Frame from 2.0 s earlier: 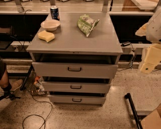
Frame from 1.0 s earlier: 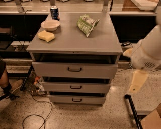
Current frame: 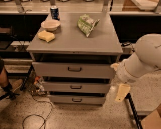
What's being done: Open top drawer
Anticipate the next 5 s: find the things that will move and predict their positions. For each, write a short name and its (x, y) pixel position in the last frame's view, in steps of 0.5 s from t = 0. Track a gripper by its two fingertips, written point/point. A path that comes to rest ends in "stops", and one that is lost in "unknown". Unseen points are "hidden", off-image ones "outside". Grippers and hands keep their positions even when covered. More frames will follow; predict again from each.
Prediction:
gray drawer with black handle: (75, 66) (75, 66) (75, 66) (75, 66) (75, 66) (75, 66) (75, 66) (75, 66) (75, 67) (75, 68) (74, 70)
robot gripper with yellow fingers: (111, 66)/(118, 101) (99, 62)/(105, 94) (94, 60)/(98, 90) (93, 59)/(95, 86) (92, 58)/(92, 83) (93, 59)/(93, 83) (94, 59)/(94, 84) (98, 60)/(97, 83) (100, 66)/(99, 79) (101, 71)/(99, 78) (101, 74)/(100, 81)

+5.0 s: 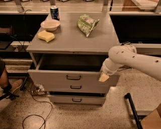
gray drawer with black handle: (74, 70) (74, 72) (74, 72) (74, 72) (74, 71) (74, 71) (74, 71) (74, 72) (73, 74) (73, 76) (73, 78)
robot gripper with yellow fingers: (101, 74)/(100, 81) (103, 77)/(102, 83) (102, 77)/(101, 83) (102, 73)/(102, 86) (103, 69)/(102, 88) (102, 67)/(102, 91) (101, 71)/(102, 93) (102, 78)/(101, 91) (103, 83)/(102, 89) (105, 86)/(104, 93) (107, 90)/(106, 96)

